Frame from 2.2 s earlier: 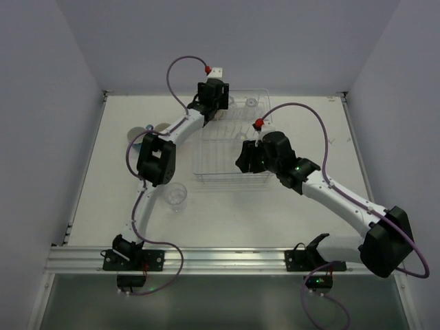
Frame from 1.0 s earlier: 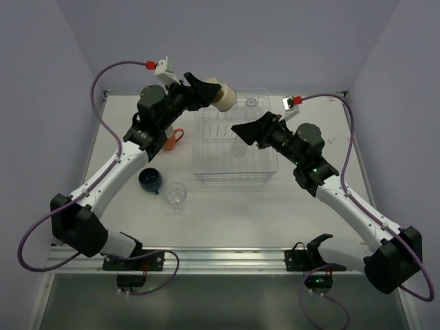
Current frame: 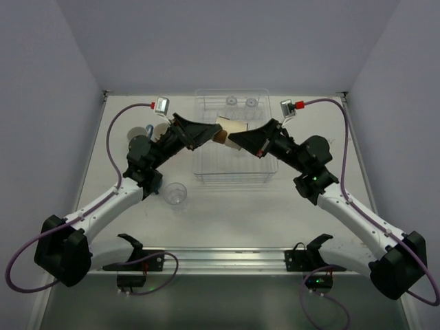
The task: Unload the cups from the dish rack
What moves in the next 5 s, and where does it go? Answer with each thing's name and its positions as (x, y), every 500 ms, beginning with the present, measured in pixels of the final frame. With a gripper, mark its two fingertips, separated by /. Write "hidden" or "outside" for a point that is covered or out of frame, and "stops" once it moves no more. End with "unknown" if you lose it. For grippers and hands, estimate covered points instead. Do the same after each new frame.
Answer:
cream and brown cup: (230, 132) (248, 120) (289, 126) (298, 140) (294, 142) (294, 142) hidden hidden (294, 142) stops
robot's left gripper: (220, 128)/(221, 127) (196, 131)/(208, 137) (180, 166)/(198, 180) (179, 168)/(197, 183) (178, 168)/(197, 182) (179, 168)/(198, 182) (180, 168)/(200, 180) (215, 146)/(236, 153) (230, 138)/(251, 147) (231, 136)/(249, 145) (233, 134)/(244, 139)
robot's right gripper: (230, 136)/(230, 136) (246, 122)/(246, 122) (286, 132)/(287, 132) (288, 143)/(289, 143) (280, 139)/(292, 140) (272, 112)/(289, 114) (239, 141)/(257, 141) (265, 136)/(280, 136) (278, 153)/(292, 154) (280, 155)/(293, 155) (274, 158)/(287, 158)

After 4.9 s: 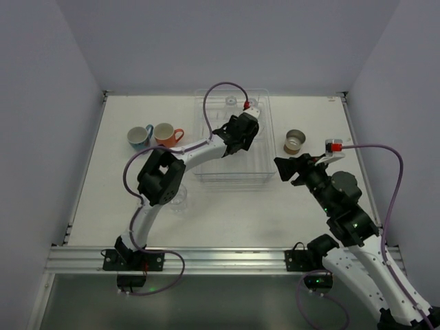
small clear glass: hidden hidden (227, 140) (230, 159) (229, 158) (237, 153) (284, 140) hidden (313, 167) (313, 167) hidden
robot's left gripper: (232, 134)/(245, 140) (224, 138)/(237, 143) (220, 135)/(229, 137) (224, 152)/(228, 155) (223, 152)/(227, 156) (217, 150)/(226, 158) (185, 154)/(204, 164) (182, 169)/(202, 182) (182, 169)/(202, 183) (182, 169)/(203, 182) (199, 153)/(220, 164)
robot's right gripper: (276, 158)/(288, 157) (268, 157)/(279, 157) (250, 147)/(255, 149) (240, 150)/(243, 152) (234, 158)/(235, 158) (236, 155)/(236, 155) (283, 134)/(283, 134) (317, 149)/(317, 149) (308, 161)/(308, 161) (303, 158)/(312, 162) (294, 142)/(310, 148)

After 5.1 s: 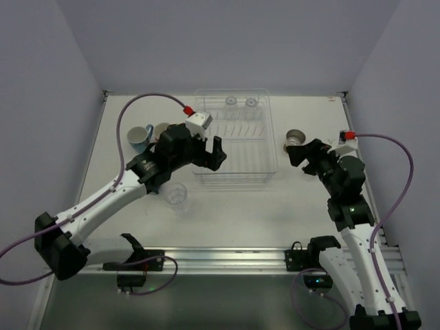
small clear glass: (231, 108) hidden hidden hidden hidden hidden hidden (231, 103) (235, 136) (240, 137) (242, 139)
robot's left gripper: (203, 147)/(225, 156) (228, 112)/(251, 116) (221, 101)/(240, 103) (226, 99)/(242, 100) (228, 98)/(239, 98) (225, 92)/(236, 92) (224, 78)/(237, 78) (218, 91)/(228, 90) (228, 124)/(232, 123) (234, 125)/(236, 125) (233, 128)/(235, 128)
robot's right gripper: (289, 146)/(304, 152) (275, 165)/(287, 167) (270, 175)/(281, 173) (266, 182)/(276, 179) (265, 184)/(274, 181) (262, 184)/(272, 182) (259, 174)/(269, 175) (257, 143)/(263, 144) (252, 135)/(255, 135) (242, 146)/(244, 145) (239, 141)/(239, 141)

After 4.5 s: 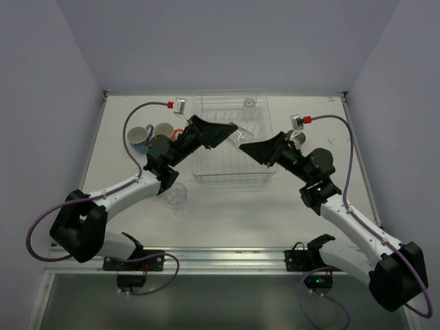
small clear glass: (241, 137) (243, 139) (244, 142) (248, 145) (275, 149) (296, 147) hidden (316, 161) stops
robot's left gripper: (234, 125)/(236, 126) (233, 128)/(235, 128) (233, 128)/(237, 129) (203, 121)/(206, 121) (183, 133)/(188, 133) (193, 158)/(204, 163) (204, 169)/(214, 175) (204, 169)/(214, 175) (205, 168)/(214, 175) (205, 169)/(215, 175) (215, 151)/(229, 156)
robot's right gripper: (241, 146)/(243, 145) (238, 141)/(239, 141) (242, 143)/(242, 143) (247, 148)/(247, 148) (268, 154)/(269, 154) (306, 157)/(307, 158) (312, 153)/(313, 153) (310, 155)/(311, 155) (309, 158)/(310, 158) (303, 158)/(315, 161) (304, 134)/(324, 143)

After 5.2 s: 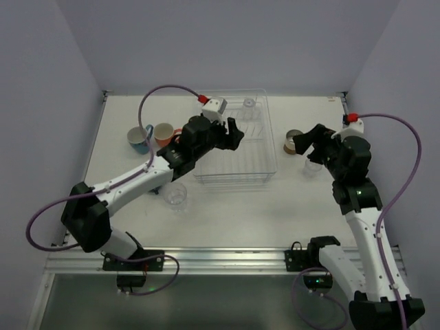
small clear glass: (248, 109) hidden hidden hidden hidden hidden hidden hidden (239, 117) (241, 121) (243, 126)
robot's left gripper: (227, 130)/(243, 134) (246, 99)/(262, 101) (246, 103)/(261, 106) (238, 100)/(254, 101) (244, 98)/(254, 99) (242, 99)/(253, 99) (243, 89)/(254, 90) (243, 78)/(254, 79) (228, 102)/(235, 101) (228, 112)/(231, 113) (233, 120)/(235, 121)
robot's right gripper: (295, 136)/(313, 142) (277, 159)/(291, 162) (270, 167)/(283, 168) (267, 169)/(280, 169) (259, 175)/(271, 174) (257, 175)/(269, 174) (256, 175)/(269, 174) (256, 166)/(267, 166) (249, 142)/(257, 144) (243, 141)/(246, 140) (241, 139)/(243, 137)

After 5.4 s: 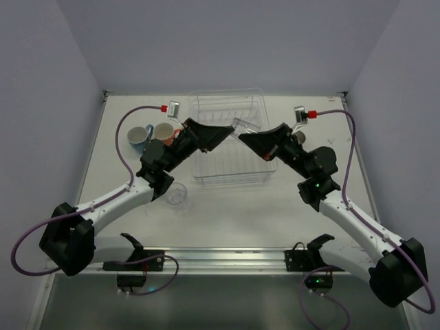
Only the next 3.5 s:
small clear glass: (245, 131) (254, 140) (313, 146) (315, 151) (316, 155) stops
robot's left gripper: (230, 128)/(232, 128) (206, 129)/(216, 133) (183, 161)/(202, 168) (170, 167)/(190, 181) (172, 170)/(192, 186) (171, 170)/(192, 185) (170, 169)/(191, 184) (163, 164)/(186, 175)
robot's right gripper: (241, 136)/(241, 135) (250, 143)/(251, 143) (308, 145)/(309, 146) (315, 152)/(317, 153) (312, 154)/(313, 155) (310, 157)/(312, 157) (305, 147)/(324, 152) (313, 145)/(336, 149)

